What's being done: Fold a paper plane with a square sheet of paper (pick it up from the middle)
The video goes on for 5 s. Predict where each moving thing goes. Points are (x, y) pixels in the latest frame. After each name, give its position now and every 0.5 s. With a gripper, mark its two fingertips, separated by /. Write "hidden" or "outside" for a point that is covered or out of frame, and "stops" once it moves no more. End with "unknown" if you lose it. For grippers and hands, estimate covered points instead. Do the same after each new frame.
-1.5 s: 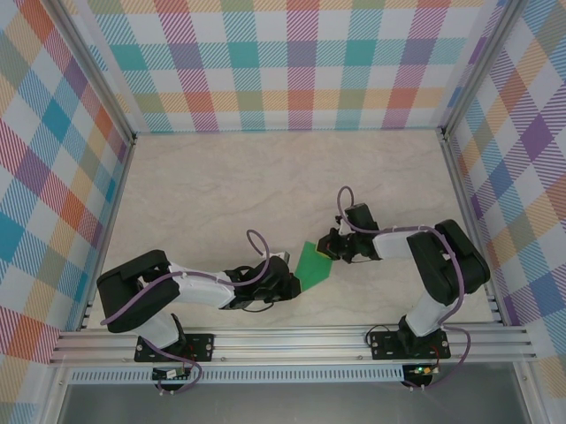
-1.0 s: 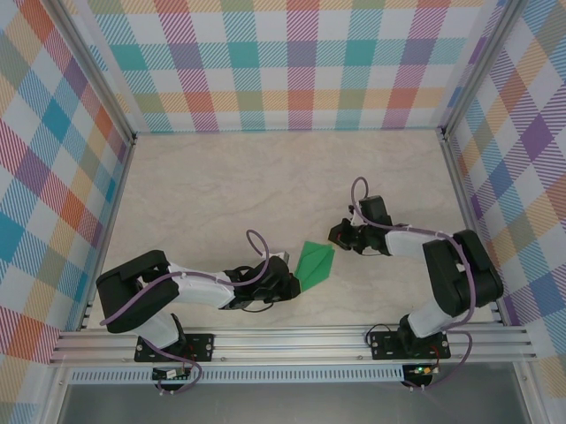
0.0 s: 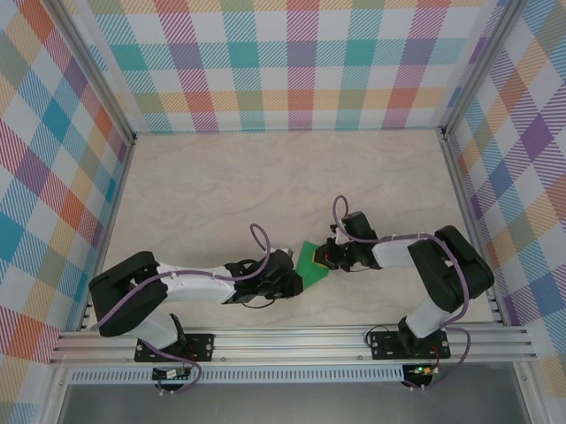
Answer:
robot's left gripper: (297, 287)/(301, 286) (306, 276)/(310, 275) (297, 284)/(301, 283) (292, 286)/(296, 286) (293, 293)/(297, 292) (283, 300)/(287, 300) (280, 279)/(286, 279) (290, 270)/(301, 270) (290, 272)/(298, 273) stops
robot's right gripper: (313, 260)/(313, 260) (313, 260)/(313, 260) (314, 260)/(314, 260) (314, 260)/(314, 260) (314, 260)/(314, 260) (314, 260)/(314, 260) (320, 250)/(322, 251) (331, 264)/(337, 268) (326, 269)/(333, 273) stops

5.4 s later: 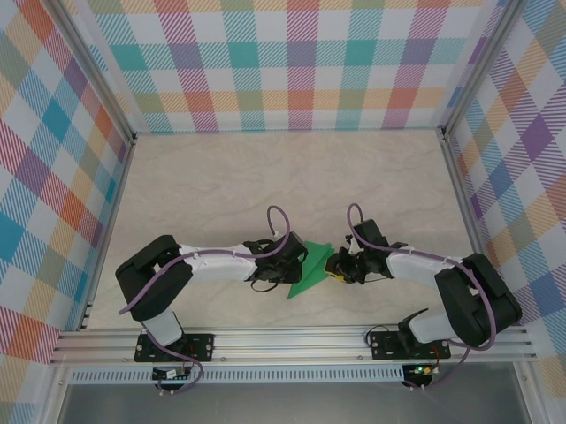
green folded paper: (310, 266) (310, 266) (310, 266) (310, 266) (309, 266) (309, 266) (309, 260) (336, 252) (322, 252) (296, 255) (286, 256)
robot's left gripper: (290, 273)/(296, 273) (289, 273)/(296, 273) (290, 273)/(296, 273) (289, 273)/(296, 273) (289, 273)/(296, 273) (290, 273)/(296, 273) (289, 271)/(296, 271) (266, 263)/(275, 263) (240, 265)/(251, 262) (229, 268)/(242, 264) (235, 270)/(249, 266)
robot's right gripper: (325, 271)/(330, 274) (322, 267)/(327, 271) (321, 266)/(327, 271) (319, 268)/(325, 273) (316, 265)/(322, 271) (312, 263)/(317, 267) (311, 259)/(311, 260) (335, 238)/(335, 238) (329, 246)/(329, 246) (271, 251)/(287, 248) (297, 246)/(311, 247)

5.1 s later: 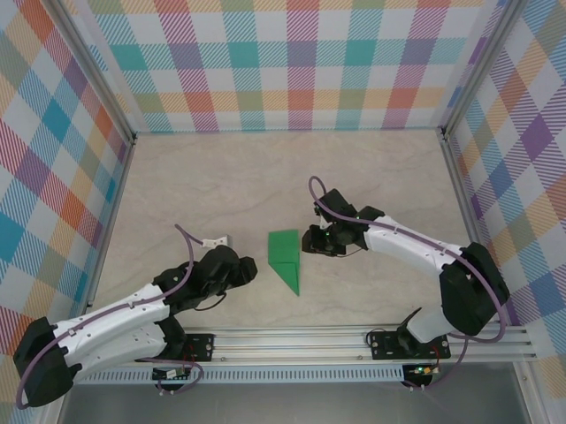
robot's left gripper: (238, 269)/(252, 265) (245, 265)/(258, 258) (252, 255)/(265, 247) (242, 252)/(255, 243) (231, 256)/(246, 248) (225, 229)/(242, 224) (230, 241)/(246, 234) (231, 252)/(247, 243) (238, 252)/(254, 244) (247, 251)/(262, 243) (259, 256)/(273, 248)
robot's right gripper: (304, 249)/(313, 250) (301, 257)/(302, 258) (293, 264)/(293, 264) (315, 258)/(315, 258) (314, 254)/(315, 254) (296, 236)/(299, 236) (302, 247)/(306, 248) (289, 263)/(290, 264) (286, 266)/(286, 266) (294, 267)/(295, 267) (297, 267)/(298, 268)

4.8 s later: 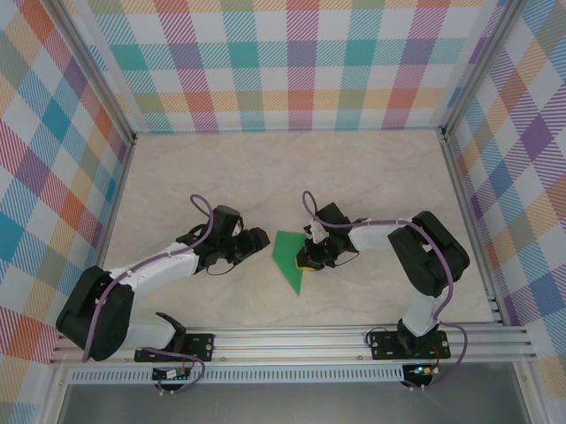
robot's left gripper: (253, 251)/(267, 242) (271, 261)/(283, 255) (285, 256)/(289, 253) (294, 252)/(294, 252) (294, 250)/(294, 250) (295, 252)/(295, 251) (294, 252)/(295, 251) (283, 249)/(296, 242) (268, 242)/(282, 232) (257, 246)/(270, 237) (269, 244)/(277, 238)
robot's right gripper: (297, 267)/(298, 268) (297, 267)/(298, 268) (296, 267)/(298, 268) (297, 261)/(305, 259) (299, 279)/(310, 272) (299, 275)/(307, 268) (302, 270)/(306, 268) (302, 264)/(304, 263) (298, 265)/(300, 264) (293, 268)/(293, 268) (293, 265)/(294, 265)

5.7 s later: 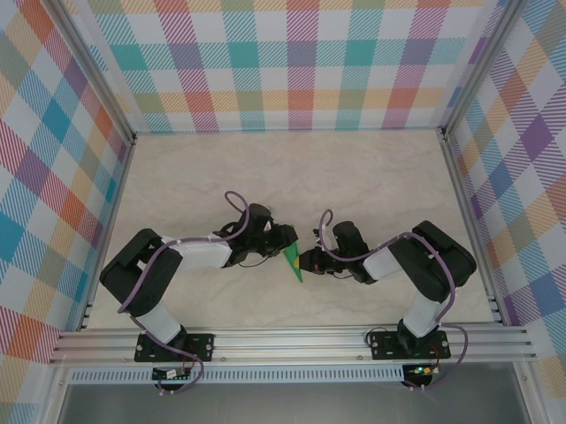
robot's right gripper: (295, 264)/(295, 264) (295, 264)/(298, 265) (296, 265)/(301, 266) (300, 266)/(301, 266) (300, 266)/(300, 267) (299, 266)/(299, 267) (299, 266)/(299, 266) (299, 266)/(299, 266) (299, 266)/(299, 266) (302, 267)/(304, 267) (309, 269)/(312, 270)

